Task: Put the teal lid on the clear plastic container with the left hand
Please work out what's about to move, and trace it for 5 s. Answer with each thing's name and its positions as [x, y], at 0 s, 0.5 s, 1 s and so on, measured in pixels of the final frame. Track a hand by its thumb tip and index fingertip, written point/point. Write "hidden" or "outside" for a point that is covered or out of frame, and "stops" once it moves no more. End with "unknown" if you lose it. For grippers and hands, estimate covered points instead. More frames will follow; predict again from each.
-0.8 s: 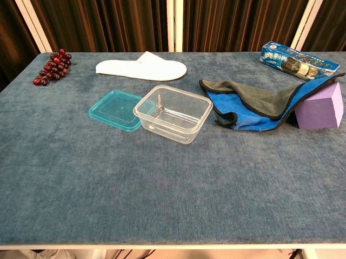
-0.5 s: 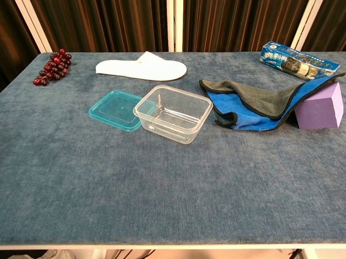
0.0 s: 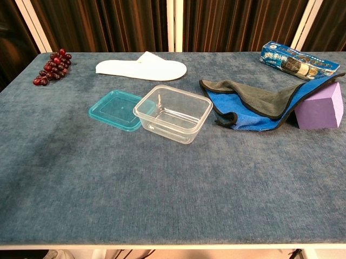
teal plastic lid: [122, 110] [122, 110] [123, 110] [124, 110] [123, 104] [129, 82] [141, 72] [167, 96] [175, 104] [177, 105] [179, 106]
left robot hand: outside [84, 113]/[129, 76] [95, 124]/[138, 92] [97, 126]/[139, 97] [97, 119]/[139, 90] [103, 99]/[146, 66] [114, 90]/[158, 55] [140, 113]/[183, 78] [148, 121]/[190, 87] [151, 123]/[191, 90] [153, 123]/[194, 90]

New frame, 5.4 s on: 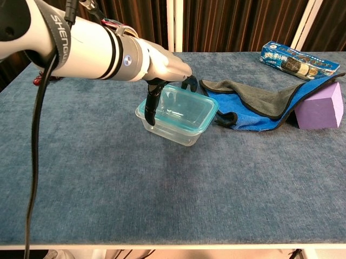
left robot hand: [152, 125]/[194, 92] [152, 126]/[192, 92] [152, 127]/[194, 88] [146, 123]/[190, 86] [141, 143]/[185, 106] [142, 145]/[185, 108] [128, 140]/[174, 101] [104, 153]/[152, 114] [115, 155]/[165, 114] [133, 162]/[186, 121] [139, 158]/[189, 115]

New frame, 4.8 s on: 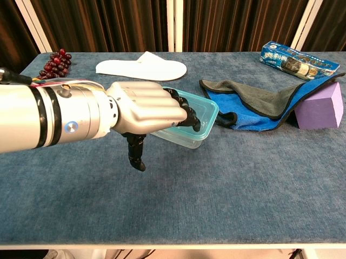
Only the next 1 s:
left robot hand: [144, 170]/[197, 131] [132, 140]/[178, 92] outside

